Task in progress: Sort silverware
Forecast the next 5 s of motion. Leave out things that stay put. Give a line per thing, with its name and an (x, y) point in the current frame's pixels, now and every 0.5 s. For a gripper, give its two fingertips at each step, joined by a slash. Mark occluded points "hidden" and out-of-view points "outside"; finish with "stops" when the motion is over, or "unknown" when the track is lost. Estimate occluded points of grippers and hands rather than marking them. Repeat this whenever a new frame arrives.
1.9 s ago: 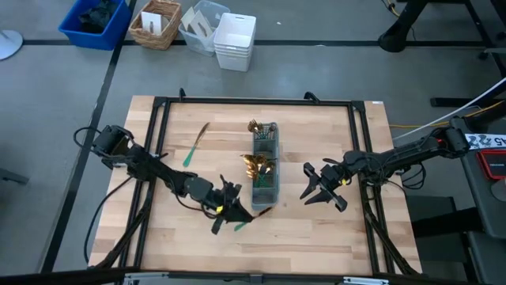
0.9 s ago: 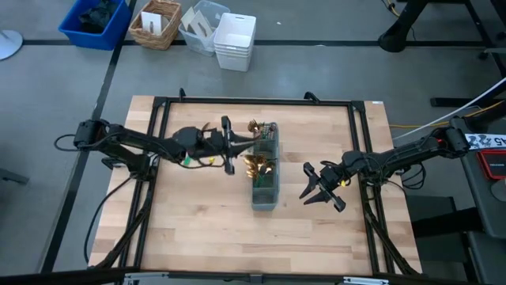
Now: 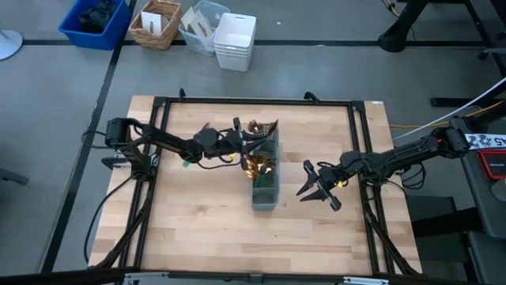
robot's left gripper: (266, 138)/(266, 141) (266, 140)/(267, 143) (266, 140)/(267, 143) (266, 139)/(267, 143) (264, 135)/(265, 139) (232, 129)/(233, 132) (191, 142)/(193, 144) (186, 146)/(189, 148) (192, 144)/(195, 146) stops

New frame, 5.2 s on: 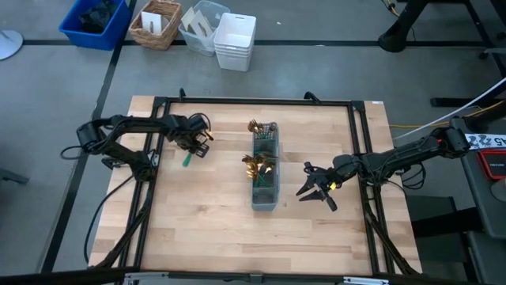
gold knife with green handle: (195, 145) (196, 145) (196, 145) (201, 148) (206, 150) (206, 150) (207, 151) (207, 151) (207, 150) (209, 153) (211, 152)
robot's left gripper: (192, 148)/(195, 149) (192, 149)/(193, 150) (193, 151)/(194, 151) (196, 152)/(197, 153) (204, 152)/(204, 152) (207, 149)/(208, 150) (204, 149)/(208, 153) (202, 151)/(204, 152) (203, 153)/(204, 153) (208, 153)/(209, 154) (209, 154)/(210, 155)

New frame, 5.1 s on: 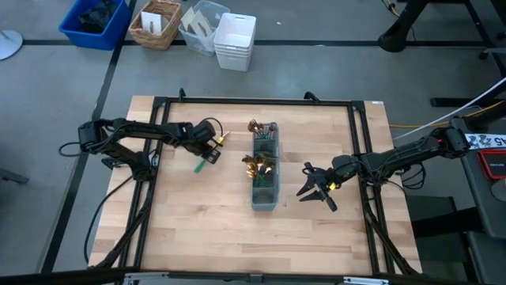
gold knife with green handle: (212, 152) (219, 143) (231, 136) (245, 129) (255, 131) (263, 138) stops
wicker basket: (156, 24) (156, 24) (156, 24) (156, 24) (158, 28) (161, 35) (161, 35) (168, 39) (172, 42) stops
clear plastic bin: (204, 28) (204, 28) (204, 28) (204, 28) (205, 28) (206, 29) (207, 29) (210, 29) (212, 29) (212, 33) (211, 40)
stack of white bins: (235, 42) (235, 42) (235, 42) (235, 42) (235, 42) (236, 42) (237, 42) (241, 42) (244, 42) stops
small teal container: hidden (139, 2) (134, 16) (127, 32) (125, 38) stops
robot's left gripper: (210, 153)/(211, 154) (218, 146)/(219, 146) (230, 122)/(231, 123) (244, 118)/(244, 119) (262, 130)/(262, 131) (267, 144)/(267, 146) (267, 144)/(267, 147) (266, 142)/(267, 148) (258, 133)/(259, 139) (222, 154)/(221, 162) (201, 151)/(200, 158)
robot's right gripper: (299, 200)/(297, 196) (299, 200)/(297, 196) (299, 200)/(297, 196) (299, 200)/(297, 196) (299, 200)/(297, 196) (299, 200)/(297, 196) (299, 200)/(297, 196) (299, 200)/(297, 196) (302, 199)/(299, 194) (322, 180)/(319, 174) (316, 175)/(315, 169)

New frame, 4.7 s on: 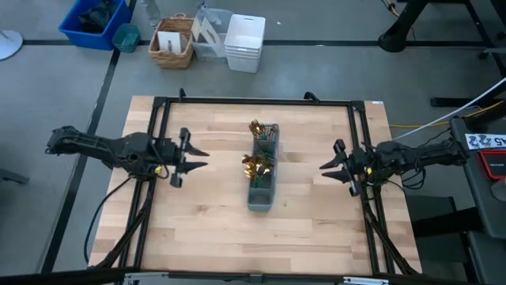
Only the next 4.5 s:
small teal container: (126, 38) (126, 38) (126, 38) (126, 38) (126, 38) (126, 31) (126, 13) (104, 3) (60, 9) (33, 13)
robot's left gripper: (210, 156)/(209, 164) (197, 152)/(197, 158) (197, 143)/(199, 148) stops
robot's right gripper: (321, 175)/(319, 169) (316, 176)/(314, 171) (314, 175)/(313, 170) (311, 179)/(310, 174) (311, 179)/(310, 174) (316, 176)/(315, 171) stops

